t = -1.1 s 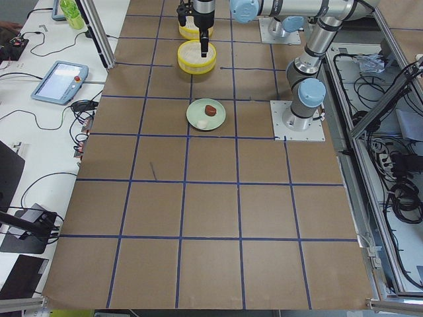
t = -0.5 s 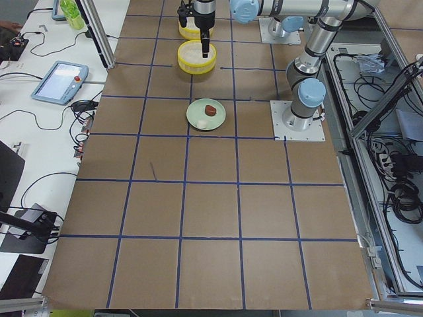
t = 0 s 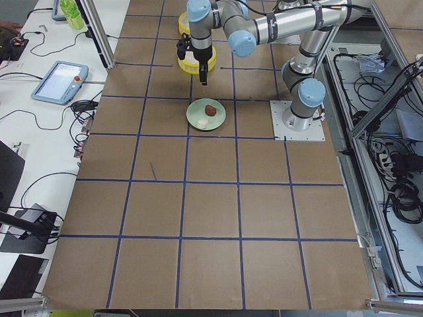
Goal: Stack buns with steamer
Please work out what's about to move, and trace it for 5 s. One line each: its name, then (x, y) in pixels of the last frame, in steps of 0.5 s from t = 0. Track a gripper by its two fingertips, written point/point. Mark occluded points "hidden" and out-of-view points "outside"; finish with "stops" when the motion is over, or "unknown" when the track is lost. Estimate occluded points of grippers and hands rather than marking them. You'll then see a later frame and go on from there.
white bun: (202, 124) (202, 124) (201, 119) (198, 113) (196, 106) (199, 88) (202, 68) (204, 57) hidden hidden hidden
yellow steamer tier: (196, 25) (196, 25) (196, 24) (196, 24) (196, 23) (195, 21) (194, 20) (194, 24) (195, 34) (196, 45) (196, 45)
right gripper: (204, 85)/(204, 79) (196, 111)/(196, 104) (193, 117)/(193, 111) (194, 112)/(194, 107) (194, 107)/(194, 102) (197, 88)/(197, 84) (200, 68)/(200, 64) (202, 66)/(202, 62) (202, 88)/(202, 83) (202, 111)/(202, 105) (207, 113)/(207, 107)
left gripper: outside (194, 11)/(194, 7) (195, 12)/(195, 8) (195, 12)/(195, 9) (196, 12)/(196, 10) (195, 11)/(195, 8) (194, 10)/(194, 7) (193, 13)/(193, 11) (193, 24)/(193, 22) (194, 35)/(194, 33) (194, 35)/(194, 32)

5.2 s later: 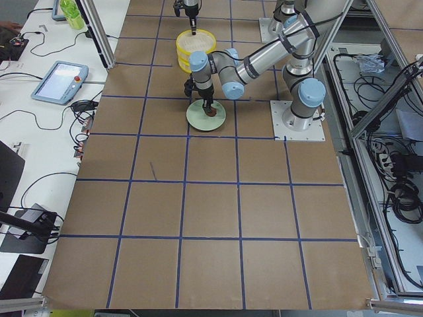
brown bun: (210, 110) (206, 104) (201, 96) (198, 70) (195, 55) (191, 53) (187, 51) stops
right gripper: (209, 113)/(209, 107) (205, 106)/(205, 100) (201, 97)/(201, 92) (198, 71)/(198, 66) (196, 54)/(196, 49) (193, 49)/(193, 44) (190, 44)/(190, 39) (191, 44)/(192, 39) (195, 46)/(195, 41) (199, 48)/(199, 43) (201, 50)/(201, 45)

